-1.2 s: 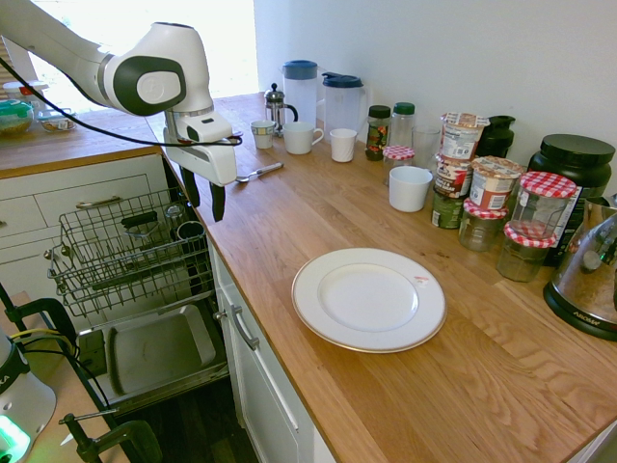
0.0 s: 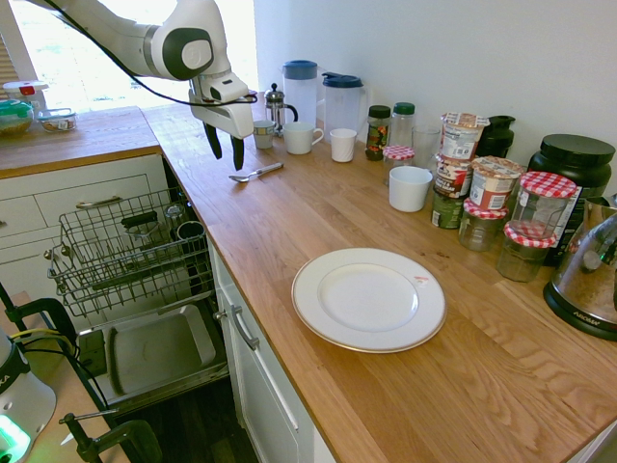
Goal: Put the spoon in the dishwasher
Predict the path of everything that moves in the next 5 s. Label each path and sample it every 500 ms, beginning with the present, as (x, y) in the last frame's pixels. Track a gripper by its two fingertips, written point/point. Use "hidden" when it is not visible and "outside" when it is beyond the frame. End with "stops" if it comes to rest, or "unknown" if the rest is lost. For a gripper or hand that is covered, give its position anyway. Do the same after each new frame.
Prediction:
metal spoon: (256, 173) (256, 173) (256, 173) (256, 173) (256, 173) (256, 173) (253, 167) (248, 160) (244, 153) (220, 153) (197, 152)
gripper: (241, 167)/(222, 157) (254, 171)/(237, 162) (261, 173)/(245, 165) (262, 181)/(247, 173) (261, 182)/(245, 174) (259, 180)/(247, 174) (255, 178)/(249, 175) (255, 176)/(254, 175) (242, 156)/(242, 156) (211, 150)/(211, 150) (183, 154)/(183, 153)

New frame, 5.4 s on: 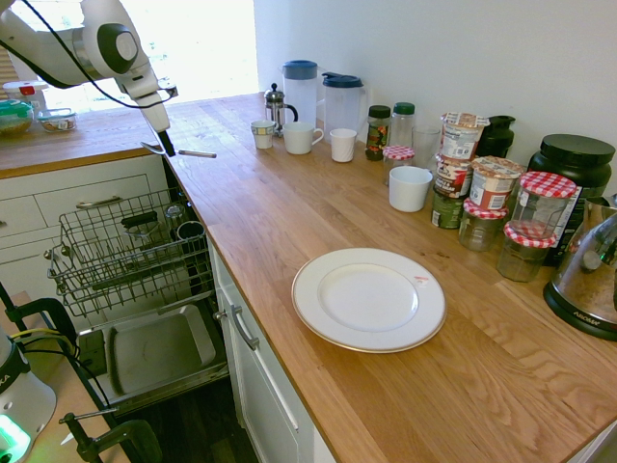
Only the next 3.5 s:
metal spoon: (178, 151) (142, 179) (118, 202) (114, 220) (117, 242) (117, 254) (122, 261) (124, 263)
gripper: (172, 154)/(171, 153) (123, 175)/(123, 174) (116, 212)/(116, 212) (103, 223)/(103, 223) (108, 242)/(108, 242) (113, 257)/(113, 257) (120, 260)/(120, 260) (120, 258)/(119, 253)

